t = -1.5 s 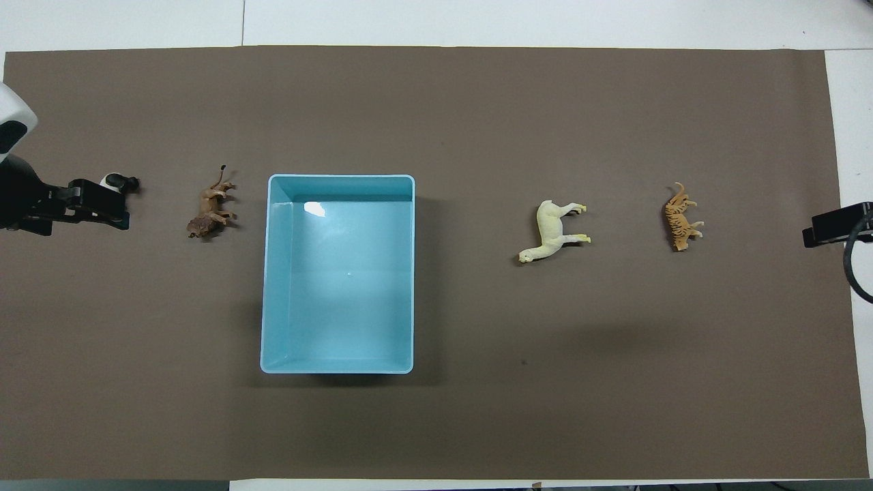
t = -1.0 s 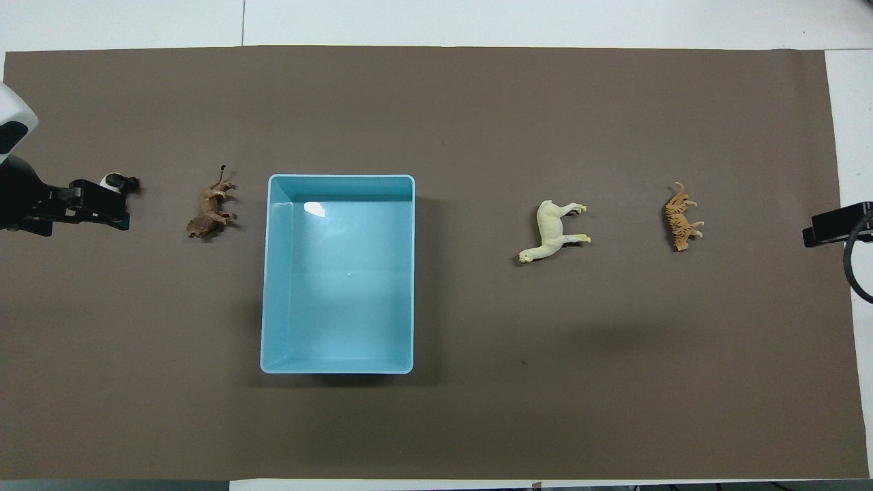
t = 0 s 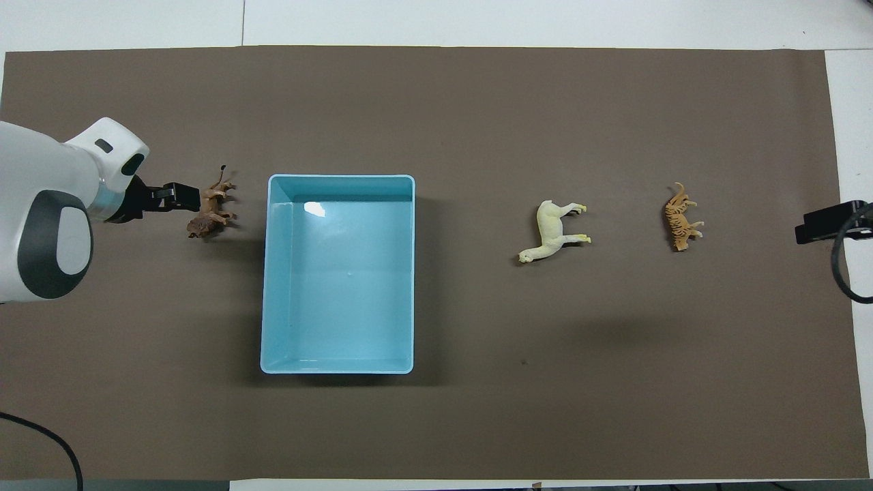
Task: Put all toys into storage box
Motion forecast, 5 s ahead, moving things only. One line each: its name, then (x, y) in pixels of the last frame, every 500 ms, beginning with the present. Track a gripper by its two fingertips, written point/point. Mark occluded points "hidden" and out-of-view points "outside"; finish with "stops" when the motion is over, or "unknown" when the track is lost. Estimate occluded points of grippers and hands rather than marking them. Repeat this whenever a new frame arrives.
brown toy lion: (211, 210) (211, 210) (211, 210) (212, 210) (248, 209) (314, 211) (370, 247) (379, 254) (379, 254) (379, 254) hidden
robot's left gripper: (195, 200)/(143, 208) (222, 188)/(175, 195) (230, 193)/(185, 200) (233, 200)/(196, 207) (202, 187)/(186, 190) (295, 184)/(277, 193) (321, 183)/(268, 208) (159, 159)/(101, 167) (105, 175)/(49, 174) (130, 182)/(79, 181) (137, 183)/(87, 182)
robot's right gripper: (855, 229)/(785, 230) (766, 218)/(710, 219) (717, 207)/(668, 212) (700, 206)/(654, 213) (698, 210)/(653, 218) (685, 216)/(660, 220) (681, 215)/(666, 217) (622, 185)/(601, 186) (396, 234)/(373, 234) (344, 249)/(325, 249) (393, 243)/(339, 240)

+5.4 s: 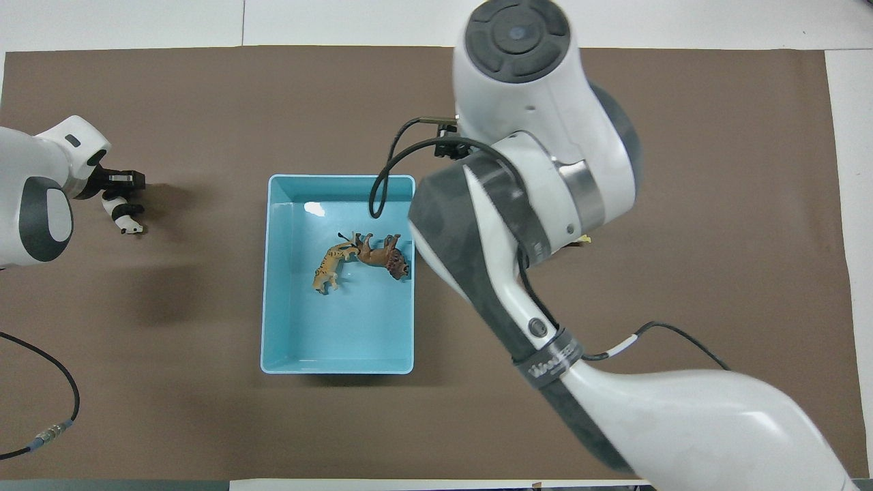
orange toy tiger: (331, 265) (331, 265) (331, 265) (331, 264) (327, 261) (327, 261) hidden (301, 255) stops
black and white toy panda: (121, 210) (123, 202) (180, 212) (348, 263) (389, 301) hidden hidden hidden hidden (390, 303) (390, 303)
cream toy llama: (552, 230) (552, 230) (552, 230) (552, 230) (550, 215) hidden hidden hidden hidden (349, 285) (349, 285)
robot's left gripper: (132, 182)/(106, 183) (126, 173)/(111, 175) (189, 181)/(173, 188) (316, 225)/(298, 235) (253, 185)/(198, 220) (110, 229)/(33, 241) (114, 232)/(38, 236) (143, 232)/(73, 235) stops
robot's right gripper: (515, 168)/(453, 160) (574, 183)/(525, 179) (570, 212)/(524, 209) (563, 217)/(530, 214) (534, 207)/(508, 205) (400, 206)/(368, 203) (347, 241)/(315, 241) (377, 225)/(317, 220) (558, 125)/(491, 121) (710, 103)/(644, 99) (801, 139)/(733, 132)

